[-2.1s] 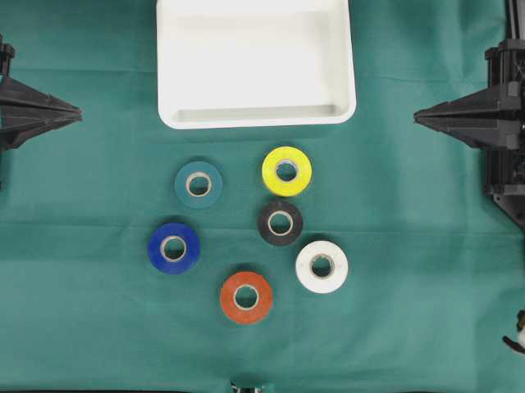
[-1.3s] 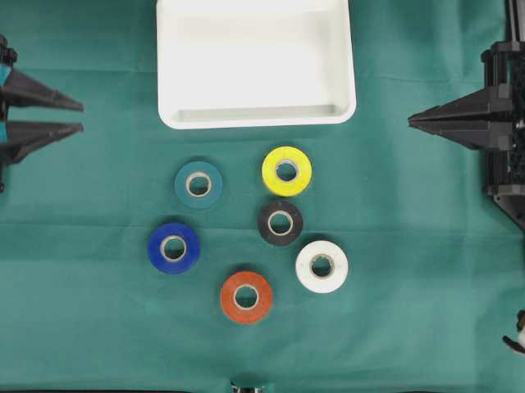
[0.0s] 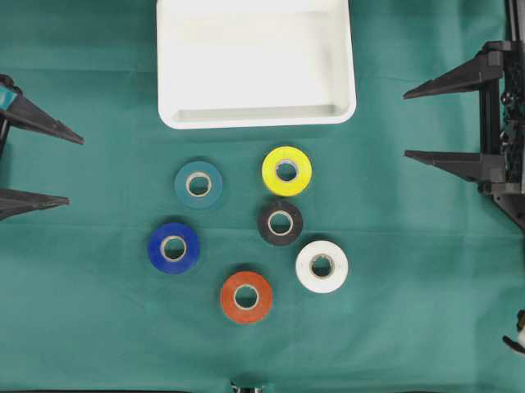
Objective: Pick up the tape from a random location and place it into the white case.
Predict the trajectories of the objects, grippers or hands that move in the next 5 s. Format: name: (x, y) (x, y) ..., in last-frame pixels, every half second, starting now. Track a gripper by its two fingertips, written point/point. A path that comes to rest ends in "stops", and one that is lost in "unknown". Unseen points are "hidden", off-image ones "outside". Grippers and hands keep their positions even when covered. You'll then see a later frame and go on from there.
robot's left gripper: (85, 133)/(63, 209) (123, 143)/(103, 218) (242, 193)/(221, 270) (333, 236)/(311, 314) (353, 235)/(332, 311) (354, 238)/(336, 309) (349, 240)/(333, 307) (353, 240)/(336, 307) (350, 240)/(334, 306) (344, 245)/(330, 305) (340, 257)/(326, 313)
robot's right gripper: (411, 161)/(406, 90) (410, 161)/(406, 90) (408, 161)/(404, 91) (406, 162)/(401, 92) (406, 162)/(401, 92) (403, 163)/(399, 93) (401, 164)/(397, 94) (401, 164)/(397, 94) (401, 164)/(397, 94) (396, 166)/(392, 97) (394, 167)/(390, 99)

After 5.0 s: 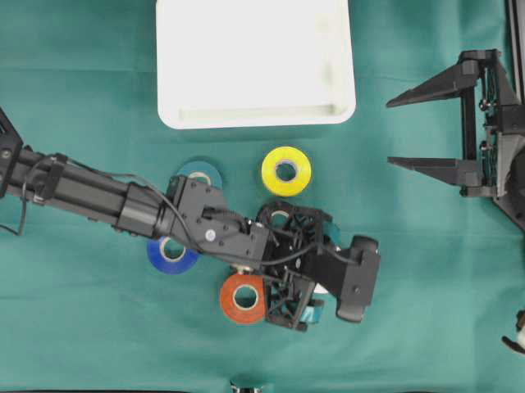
white tape roll: (322, 267) (322, 267) (321, 266) (321, 266) (321, 265) (320, 264) (314, 248) (316, 234) (317, 229) (317, 229) hidden
robot's left gripper: (339, 255)/(326, 311) (334, 260)/(321, 313) (331, 262)/(319, 310) (324, 278)/(321, 292) (324, 278)/(321, 292) (323, 277)/(319, 292) (319, 264)/(315, 279) (325, 249)/(321, 268) (324, 247)/(319, 266) (324, 247)/(319, 266) (320, 212)/(317, 231)

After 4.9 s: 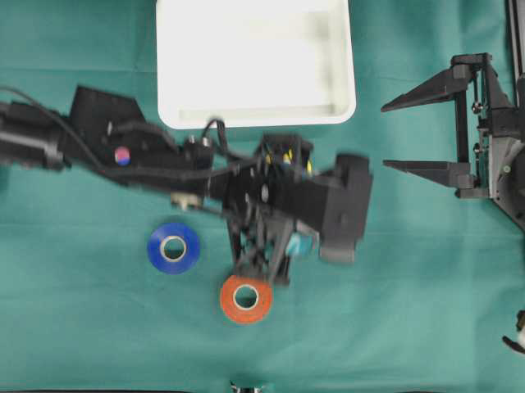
white tape roll: hidden hidden (258, 1) (253, 5) (248, 10) (244, 19) (241, 48) (239, 52) stops
robot's left gripper: (321, 223)/(317, 242) (306, 105)/(307, 123) (270, 17)/(274, 34) (260, 4)/(266, 20) (260, 5)/(265, 21) (258, 30)/(262, 45) (254, 60)/(258, 72) (251, 59)/(256, 72) (247, 43)/(262, 89) (244, 35)/(260, 84) outside/(245, 52)

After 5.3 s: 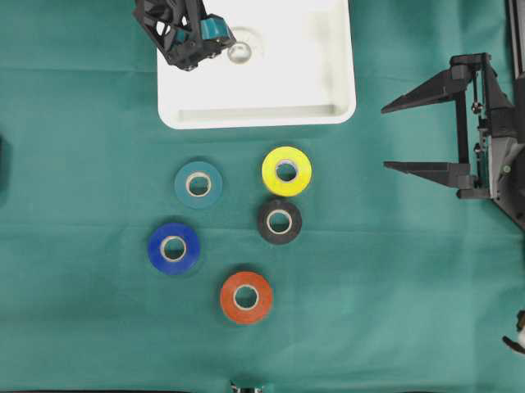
robot's left gripper: outside/(239, 45) (244, 68)/(247, 134) (234, 82)/(236, 148) (174, 72)/(175, 141) (107, 76)/(107, 145) (102, 93)/(102, 156) stops
robot's right gripper: (389, 170)/(385, 103) (389, 169)/(385, 103) (389, 169)/(385, 103) (392, 169)/(388, 102) (396, 168)/(392, 100) (398, 174)/(395, 111) (396, 175)/(392, 112) (363, 177)/(360, 115) (320, 177)/(317, 115) (294, 179)/(292, 117) (301, 180)/(299, 120)

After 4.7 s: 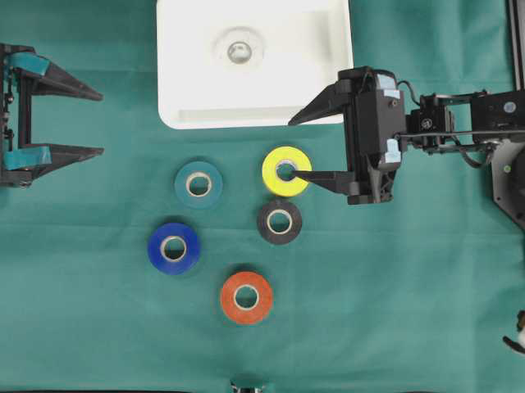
robot's right gripper: (296, 179)/(293, 117) (304, 181)/(305, 122) (310, 188)/(315, 132) (312, 197)/(318, 142) (310, 197)/(317, 143) (302, 195)/(317, 144) (276, 194)/(300, 147) (277, 193)/(304, 148) (278, 193)/(305, 148) (272, 196)/(301, 154) (264, 201)/(293, 162)

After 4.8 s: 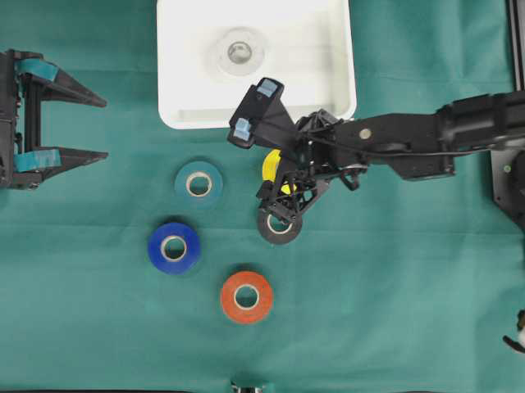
yellow tape roll: (286, 171) (286, 171) (287, 169) (287, 166) (287, 165) (282, 162) (291, 149) (307, 132) (316, 123) (317, 122) (317, 114)
robot's right gripper: (264, 199)/(293, 158) (261, 202)/(292, 165) (260, 201)/(290, 166) (271, 187)/(281, 174) (270, 187)/(280, 174) (268, 185)/(279, 172) (274, 176)/(286, 162) (290, 154)/(304, 138) (296, 149)/(310, 132) (296, 148)/(310, 131) (295, 141)/(309, 124)

